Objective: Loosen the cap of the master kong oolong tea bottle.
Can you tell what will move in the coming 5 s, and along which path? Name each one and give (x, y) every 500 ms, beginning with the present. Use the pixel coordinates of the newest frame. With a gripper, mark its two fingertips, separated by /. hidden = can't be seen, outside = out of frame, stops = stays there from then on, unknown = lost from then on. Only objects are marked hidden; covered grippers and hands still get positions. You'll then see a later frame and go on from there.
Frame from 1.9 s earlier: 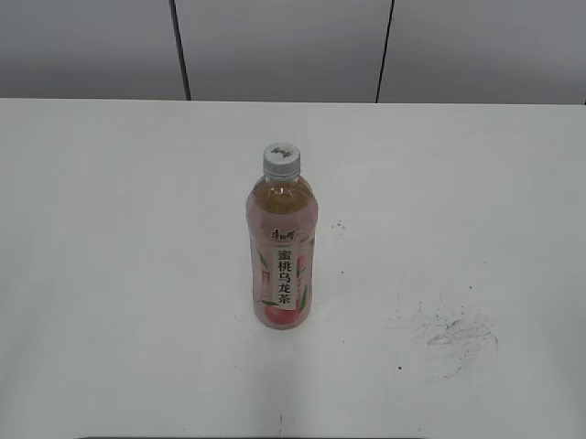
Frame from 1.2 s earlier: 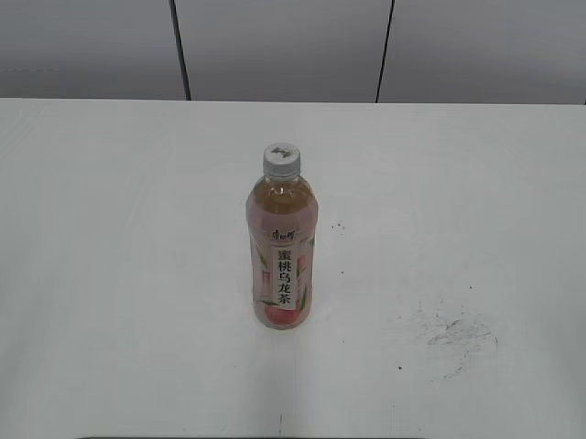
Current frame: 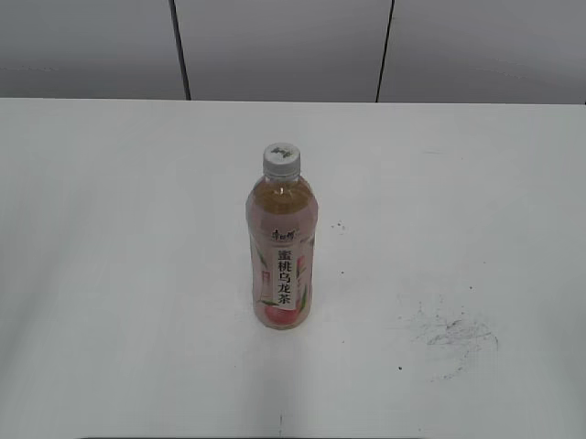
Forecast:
robot's left gripper: outside outside (48, 71)/(97, 68) (71, 147)/(116, 145) (136, 215)/(170, 237) (185, 221)/(214, 259) (227, 180)/(257, 219) (274, 177)/(304, 215) (297, 186)/(326, 222) (301, 190)/(324, 217) (301, 190)/(324, 218)

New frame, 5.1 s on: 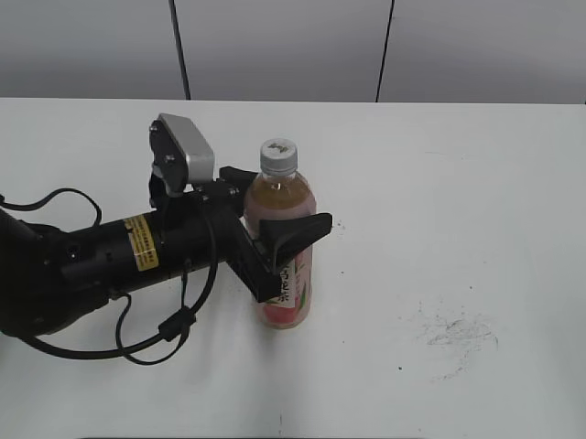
white bottle cap: (278, 155) (279, 156) (284, 162) (287, 166) stops
robot's left gripper: (301, 190)/(324, 218) (302, 190)/(324, 218) (310, 198)/(330, 231) stops
robot's right gripper: outside outside outside outside (376, 15)/outside (265, 80)/(315, 63) (253, 134)/(310, 121) (259, 158)/(313, 142) (263, 177)/(314, 161) (273, 182)/(309, 170) (278, 185)/(300, 167)

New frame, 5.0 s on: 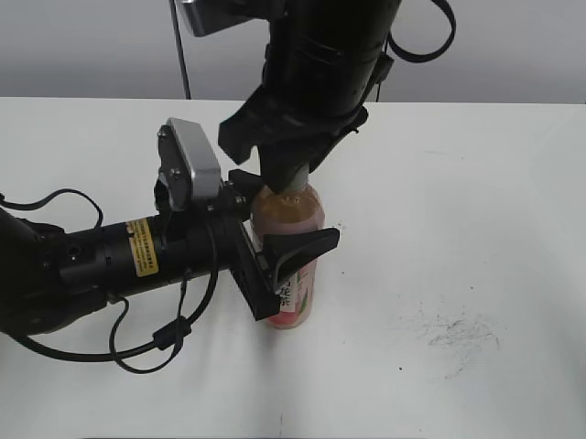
robot's right gripper: (278, 184)/(300, 168) (292, 188)/(291, 162) (295, 189)/(269, 169) (294, 195)/(259, 168) (274, 204)/(291, 157) (273, 188)/(312, 161) (283, 185)/(298, 164) (301, 187)/(275, 167) (296, 185)/(262, 177) (295, 200)/(281, 147) (266, 175)/(310, 150)

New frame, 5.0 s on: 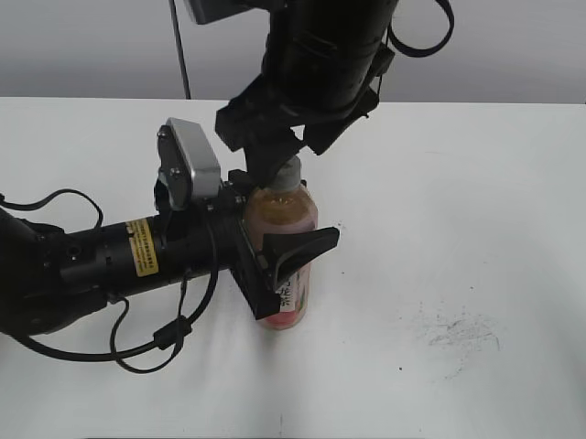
pink oolong tea bottle: (281, 247) (281, 247) (280, 246) (279, 245) (277, 242) (277, 241) (277, 241) (279, 239) (281, 241) (278, 238) (277, 236)
white bottle cap: (282, 169) (284, 168) hidden hidden hidden hidden hidden (275, 168) (278, 175) (274, 166) (272, 162)
robot's left gripper: (311, 197)/(331, 230) (310, 196)/(331, 229) (311, 196)/(331, 230) (310, 196)/(330, 230) (306, 192)/(327, 224) (306, 193)/(327, 224) (306, 192)/(327, 223) (307, 192)/(327, 225) (311, 197)/(331, 232) (307, 193)/(328, 225) (303, 188)/(325, 218)
robot's right gripper: (265, 176)/(310, 149) (274, 176)/(297, 161) (289, 185)/(271, 160) (285, 181)/(251, 176) (256, 204)/(222, 149) (275, 187)/(312, 151) (279, 185)/(299, 166) (294, 178)/(280, 153) (291, 174)/(257, 166) (289, 191)/(248, 155) (276, 183)/(301, 140)

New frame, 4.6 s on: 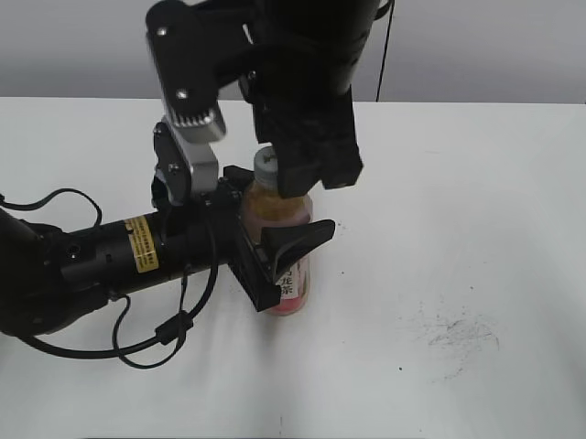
robot's right gripper: (291, 189)/(269, 144) (254, 192)/(286, 153) (256, 181)/(289, 155) (260, 180)/(281, 161) (281, 181)/(268, 156) (283, 169)/(249, 168) (290, 178)/(247, 158) (273, 187)/(259, 131) (254, 187)/(288, 143) (253, 181)/(295, 158) (261, 179)/(285, 163)

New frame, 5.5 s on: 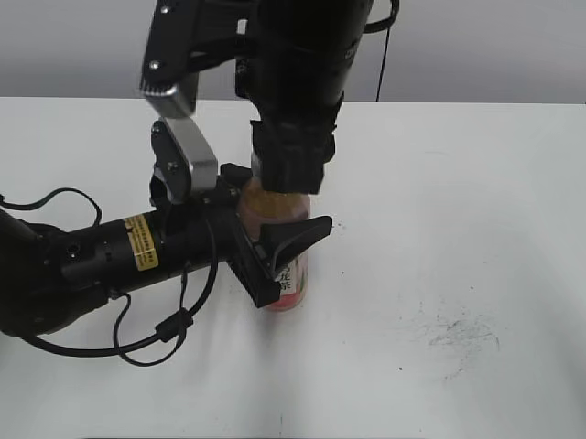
white bottle cap: (271, 159) hidden (275, 160) (274, 159) (274, 158) (274, 157) hidden hidden (449, 198) hidden (411, 290)
robot's right gripper: (277, 184)/(274, 157) (290, 176)/(259, 161) (285, 163)/(252, 167) (283, 160)/(252, 168) (276, 156)/(248, 169) (280, 151)/(251, 163) (291, 124)/(260, 132) (413, 114)/(389, 97) (452, 238)/(444, 219) (439, 297)/(443, 281) (411, 294)/(431, 265)

